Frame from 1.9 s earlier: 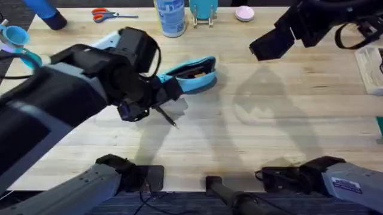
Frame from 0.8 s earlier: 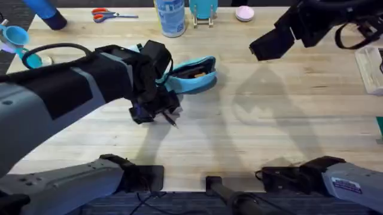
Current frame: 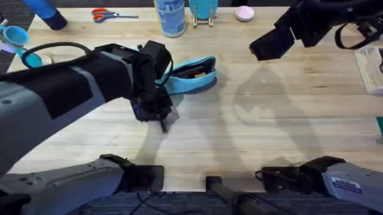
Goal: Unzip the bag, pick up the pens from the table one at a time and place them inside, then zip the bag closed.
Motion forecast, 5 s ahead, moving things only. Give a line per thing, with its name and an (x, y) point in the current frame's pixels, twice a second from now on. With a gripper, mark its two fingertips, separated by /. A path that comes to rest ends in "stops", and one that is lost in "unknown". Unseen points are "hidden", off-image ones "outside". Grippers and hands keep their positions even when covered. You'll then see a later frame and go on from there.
black pen: (159, 113) (153, 102) (157, 72) (176, 60) (193, 52) (202, 62) (193, 71) (188, 73) stops
robot's left gripper: (160, 116)/(160, 116) (154, 108)/(154, 108) (158, 75)/(158, 75) (175, 51)/(175, 51) (194, 53)/(194, 53) (204, 62)/(204, 62) (193, 75)/(193, 76) (183, 77)/(183, 77) (175, 65)/(187, 87) (176, 64)/(189, 86) (175, 46)/(190, 74)

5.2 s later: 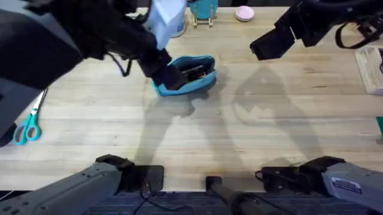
robot's left gripper: (165, 48)/(183, 75) (139, 46)/(160, 72) (125, 44)/(148, 68) (120, 57)/(141, 82) (104, 56)/(124, 84) (118, 61)/(127, 89) (123, 66)/(130, 91) stops
robot's right gripper: (253, 44)/(280, 19) (253, 44)/(280, 18) (253, 44)/(280, 18) (252, 43)/(280, 17) (252, 43)/(280, 17) (252, 43)/(280, 17) (253, 46)/(280, 20) (246, 50)/(270, 26) (224, 29)/(250, 29) (189, 41)/(224, 44) (176, 52)/(211, 53)

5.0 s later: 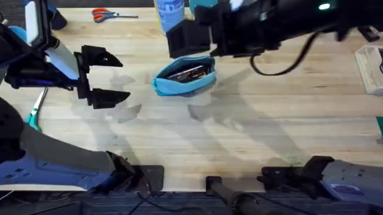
robot's right gripper: (176, 52)/(211, 53) (153, 83)/(184, 78) (150, 90)/(180, 84) (144, 84)/(174, 82) (143, 87)/(173, 85) (139, 80)/(171, 78) (134, 88)/(168, 84) (139, 94)/(172, 91) (135, 92)/(166, 92) (134, 87)/(164, 89) (141, 85)/(168, 89)

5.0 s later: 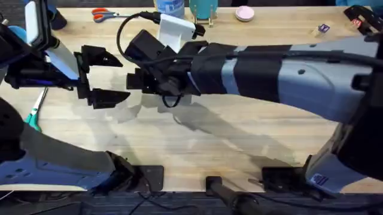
robot's right gripper: (141, 85)/(168, 89) (154, 83)/(164, 84) (159, 84)/(162, 85) (160, 85)/(160, 85) (156, 71)/(156, 71) (154, 71)/(156, 71) (138, 72)/(166, 75) (135, 72)/(169, 76) (135, 72)/(169, 76) (133, 73)/(167, 82) (135, 78)/(165, 89)

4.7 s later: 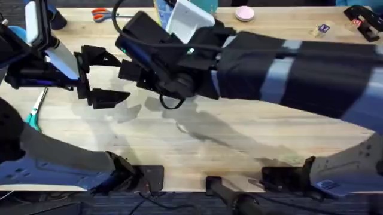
robot's right gripper: (136, 77)/(167, 88) (131, 76)/(161, 88) (132, 74)/(160, 86) (134, 74)/(160, 85) (144, 75)/(160, 83) (154, 81)/(160, 83) (157, 83)/(157, 83) (155, 80)/(155, 80) (155, 65)/(155, 65) stops

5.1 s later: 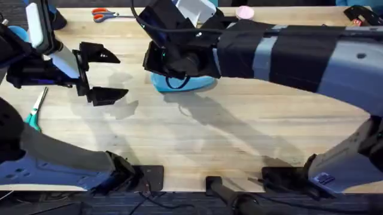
robot's left gripper: (120, 62)/(128, 88) (113, 53)/(122, 80) (115, 53)/(124, 80) (118, 51)/(128, 78) (134, 56)/(139, 83) (144, 60)/(149, 83) (154, 58)/(159, 80) (165, 58)/(168, 81) (166, 58)/(169, 81) (167, 70)/(167, 70) (167, 70)/(167, 70)

